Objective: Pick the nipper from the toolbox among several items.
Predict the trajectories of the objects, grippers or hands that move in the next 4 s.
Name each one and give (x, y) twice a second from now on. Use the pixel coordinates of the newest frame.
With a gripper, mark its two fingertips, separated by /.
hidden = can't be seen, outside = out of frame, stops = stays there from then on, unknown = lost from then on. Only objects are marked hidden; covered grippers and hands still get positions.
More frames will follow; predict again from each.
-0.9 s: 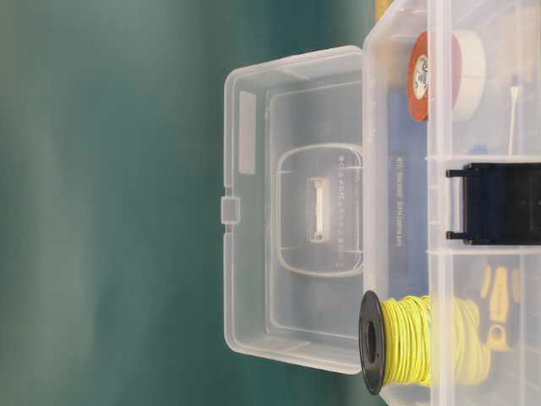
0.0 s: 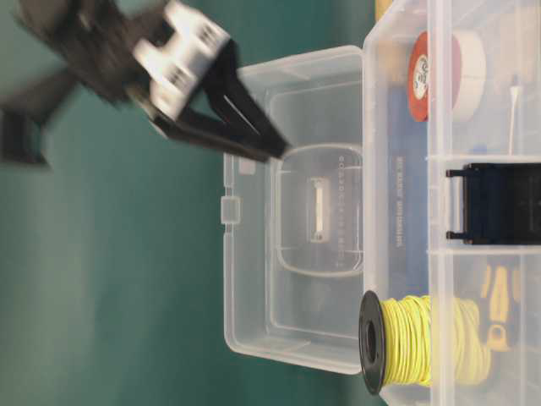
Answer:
blue-handled nipper pliers: (484, 215) (484, 215) (484, 215) (381, 217) (304, 198) hidden hidden hidden hidden
black robot gripper: (285, 152)/(267, 158) (368, 173)/(352, 176) (451, 193)/(438, 194) (377, 198)/(367, 201) (302, 162)/(287, 166) outside outside outside outside

